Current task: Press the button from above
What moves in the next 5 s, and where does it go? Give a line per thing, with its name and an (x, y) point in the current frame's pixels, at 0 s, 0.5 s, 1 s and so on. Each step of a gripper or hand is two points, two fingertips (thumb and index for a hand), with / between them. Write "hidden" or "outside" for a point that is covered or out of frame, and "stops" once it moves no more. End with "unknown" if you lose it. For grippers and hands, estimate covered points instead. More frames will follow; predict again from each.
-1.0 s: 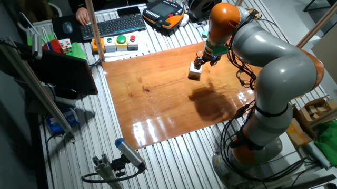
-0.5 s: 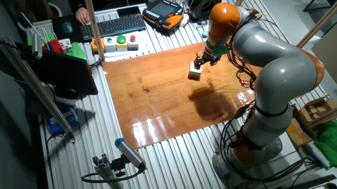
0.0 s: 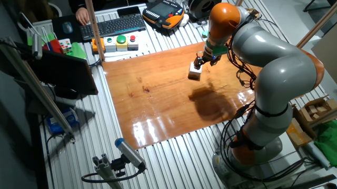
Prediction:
gripper: (197, 68)/(210, 64) (199, 69)/(208, 65) (202, 68)/(205, 67) (204, 68)/(204, 68) (204, 68)/(204, 68) (204, 68)/(204, 68) (203, 68)/(203, 68) (203, 67)/(204, 67) (200, 63)/(205, 61) stops

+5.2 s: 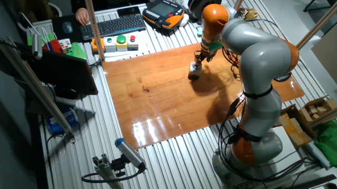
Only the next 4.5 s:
human hand: (88, 21)/(85, 25) (88, 21)/(85, 25) (88, 21)/(85, 25) (88, 21)/(85, 25) (88, 21)/(85, 25) (88, 21)/(85, 25) (88, 21)/(85, 25) (88, 21)/(85, 25) (88, 21)/(85, 25) (101, 11)/(97, 16)
gripper: (198, 64)/(206, 61) (196, 64)/(205, 61) (196, 65)/(205, 61) (196, 66)/(205, 62) (196, 66)/(204, 63) (196, 66)/(204, 63) (196, 66)/(205, 63) (196, 63)/(205, 60) (198, 62)/(202, 61) (200, 64)/(200, 64)

